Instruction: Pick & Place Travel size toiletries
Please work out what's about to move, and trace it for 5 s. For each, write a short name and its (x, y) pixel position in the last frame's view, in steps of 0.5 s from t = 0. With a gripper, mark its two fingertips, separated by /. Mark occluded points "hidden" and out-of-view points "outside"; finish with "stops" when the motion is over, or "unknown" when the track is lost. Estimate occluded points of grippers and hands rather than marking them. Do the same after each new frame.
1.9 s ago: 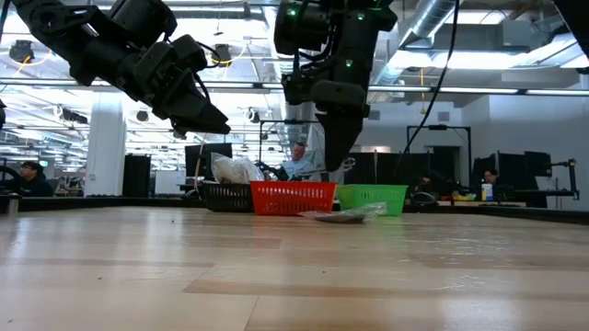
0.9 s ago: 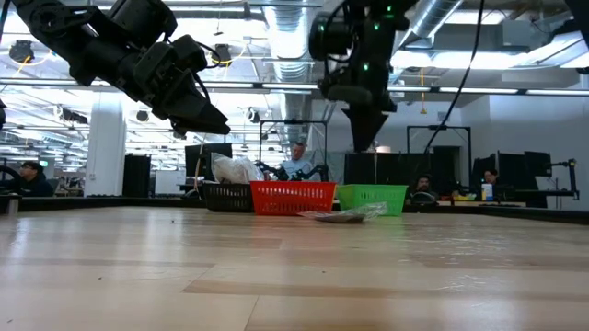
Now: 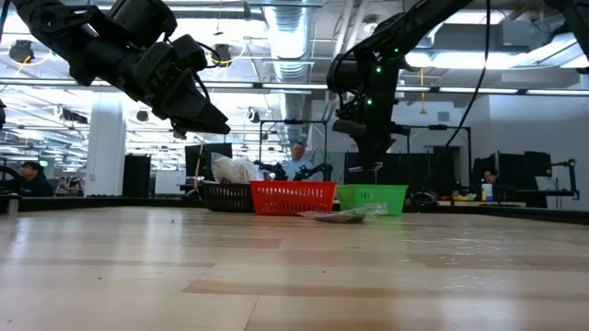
clear plastic toiletry packet: (344, 214) (344, 214) (344, 214) (344, 214) (344, 214) (344, 214) (340, 214) (328, 214) (321, 212) (312, 199) (299, 177)
robot's right gripper: (363, 171)/(366, 171) (366, 172)/(370, 172) (366, 172)/(372, 171) (352, 171)/(364, 172) (359, 169)/(368, 171) (378, 198)/(386, 198) (369, 203)/(378, 203) (368, 213)/(377, 212) (365, 228)/(369, 226) (361, 220)/(361, 220) (330, 184)/(330, 184)

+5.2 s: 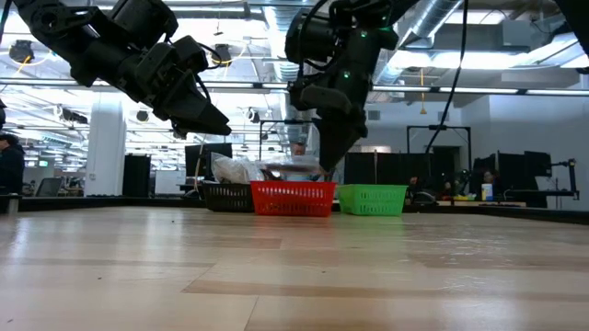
clear plastic toiletry packet: (292, 166) (296, 165) (293, 161) (293, 161) (294, 161) (294, 166) (296, 175) (299, 182) stops
robot's left gripper: (229, 132)/(227, 124) (229, 132)/(227, 124) (229, 132)/(227, 124) (229, 131)/(227, 124) (229, 131)/(227, 123) (229, 131)/(227, 123) (229, 131)/(227, 123) (229, 131)/(227, 123) (230, 130)/(227, 123) (223, 98)/(219, 88) (185, 64)/(177, 52)
robot's right gripper: (321, 174)/(321, 174) (323, 173)/(323, 173) (315, 170)/(315, 170) (315, 170)/(315, 170) (315, 170)/(315, 170) (316, 170)/(316, 170) (316, 183)/(318, 184) (319, 176)/(326, 177) (283, 116)/(288, 120) (292, 91)/(296, 95) (347, 53)/(348, 60)

